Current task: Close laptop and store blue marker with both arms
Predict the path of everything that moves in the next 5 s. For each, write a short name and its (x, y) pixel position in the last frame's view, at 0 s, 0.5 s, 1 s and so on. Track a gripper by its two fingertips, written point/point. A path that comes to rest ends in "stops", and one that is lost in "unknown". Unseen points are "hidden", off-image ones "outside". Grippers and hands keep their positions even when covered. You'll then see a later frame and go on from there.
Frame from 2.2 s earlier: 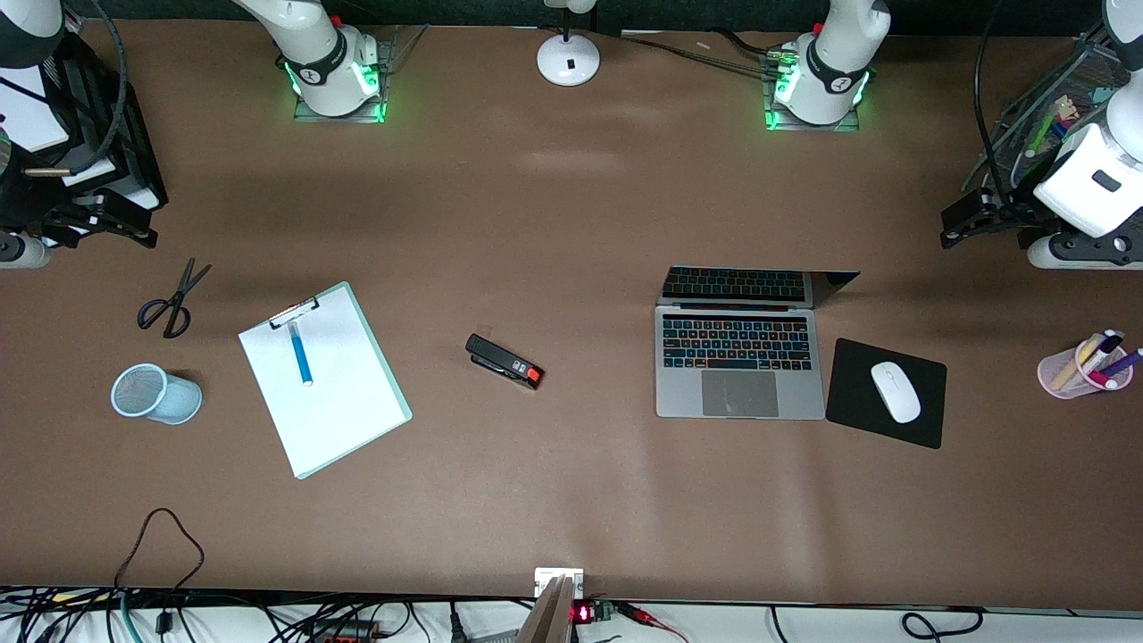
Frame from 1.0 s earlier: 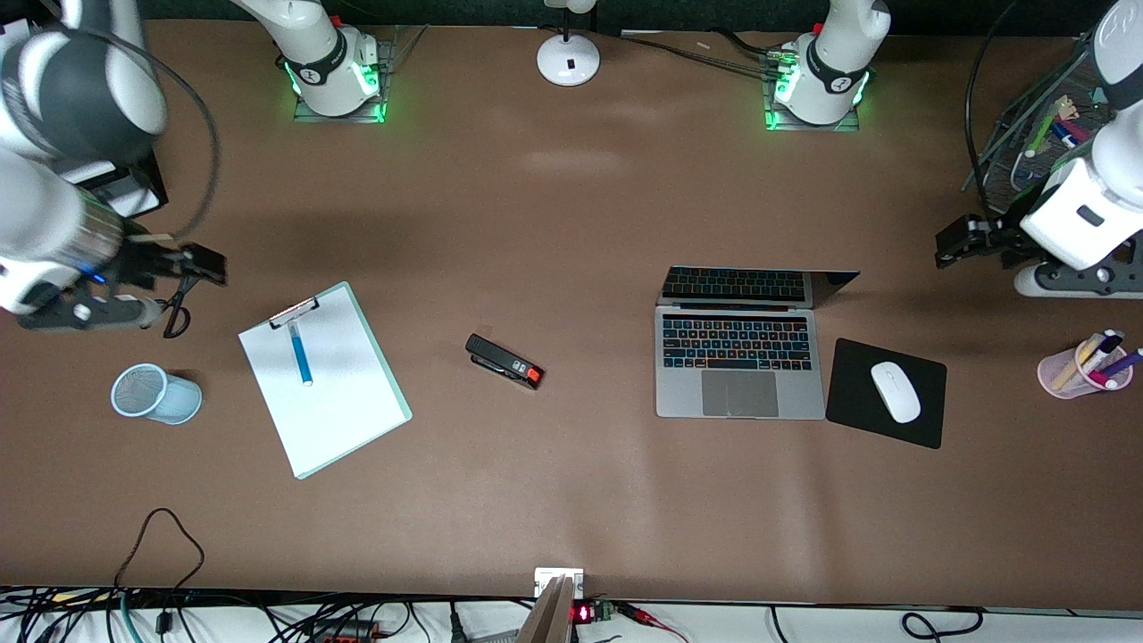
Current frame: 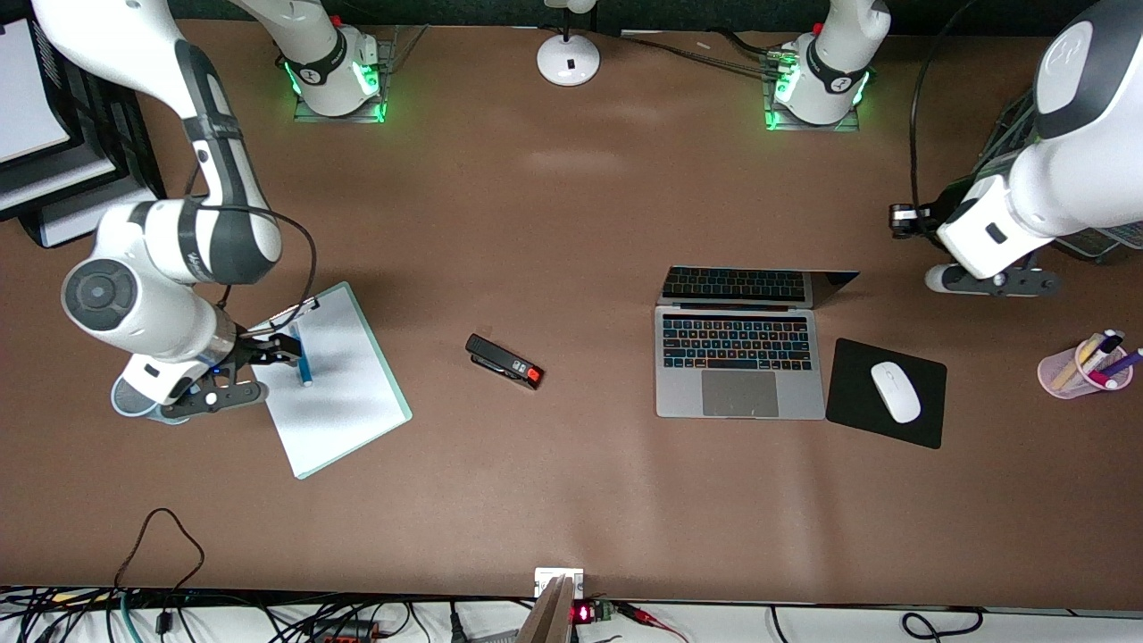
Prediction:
blue marker: (300, 352) (300, 352) (300, 352) (300, 352) (300, 352) (300, 352) (300, 352) (285, 356) (228, 369) (170, 378) (150, 381)
robot's left gripper: (895, 232)/(896, 232) (797, 243)/(798, 243) (762, 254)/(763, 254) (766, 286)/(767, 286) (774, 330)/(774, 330) (769, 372)/(770, 372) (766, 407)/(766, 407) (753, 416)/(753, 416) stops
robot's right gripper: (233, 373)/(289, 362) (260, 380)/(310, 364) (268, 382)/(310, 369) (275, 381)/(309, 369) (284, 377)/(311, 367) (292, 375)/(310, 368) (296, 374)/(309, 369) (290, 387)/(299, 383) (219, 394)/(229, 388) (178, 400)/(186, 391) (167, 386)/(172, 376)

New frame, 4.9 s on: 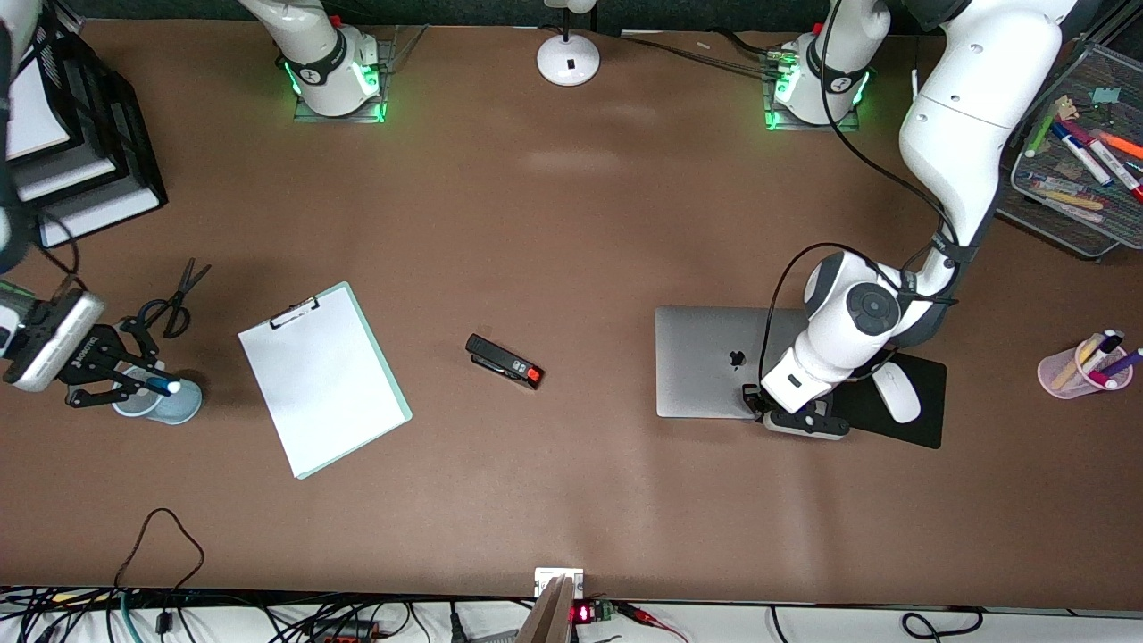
robot's left gripper: (754, 418)/(755, 418) (785, 403)/(786, 404) (823, 374)/(833, 375) (842, 337)/(897, 340) (891, 270)/(961, 279) (933, 248)/(1003, 258) (940, 242)/(1011, 250) stops
robot's right gripper: (169, 393)/(175, 383) (148, 380)/(152, 370) (152, 390)/(156, 380) (145, 396)/(150, 387) (152, 395)/(157, 386) (156, 396)/(161, 386) (100, 420)/(129, 374) (65, 424)/(96, 365) (111, 418)/(142, 354) (138, 401)/(182, 344) (158, 366)/(215, 333)

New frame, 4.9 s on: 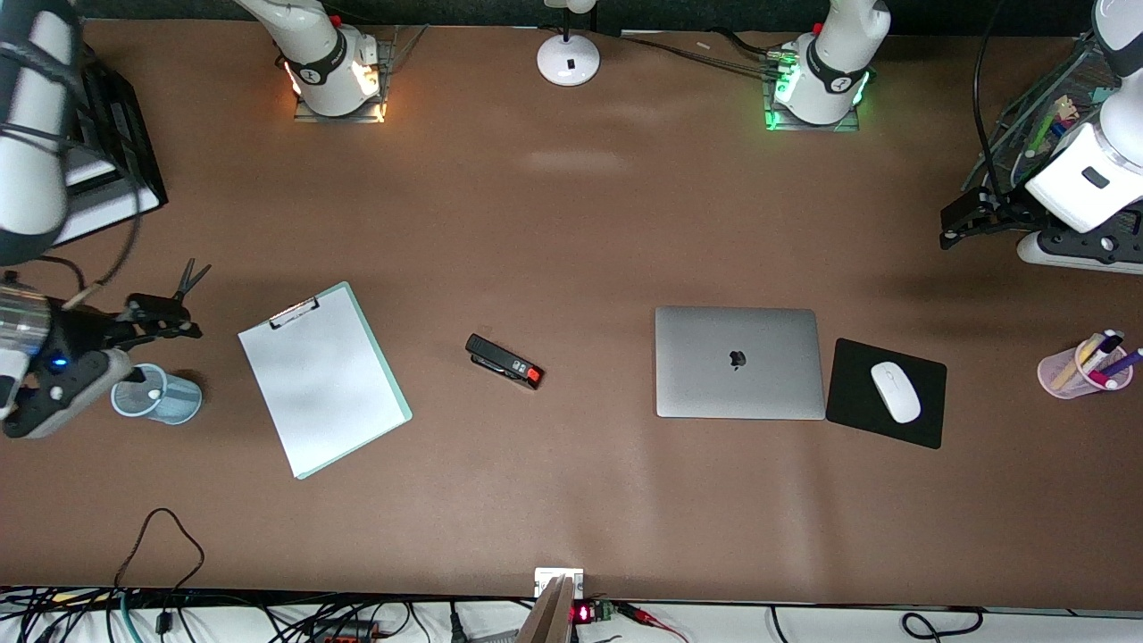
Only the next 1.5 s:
robot's right gripper: (144, 374)/(196, 333) (196, 341)/(258, 327) (128, 337)/(194, 333) (64, 285)/(134, 285)

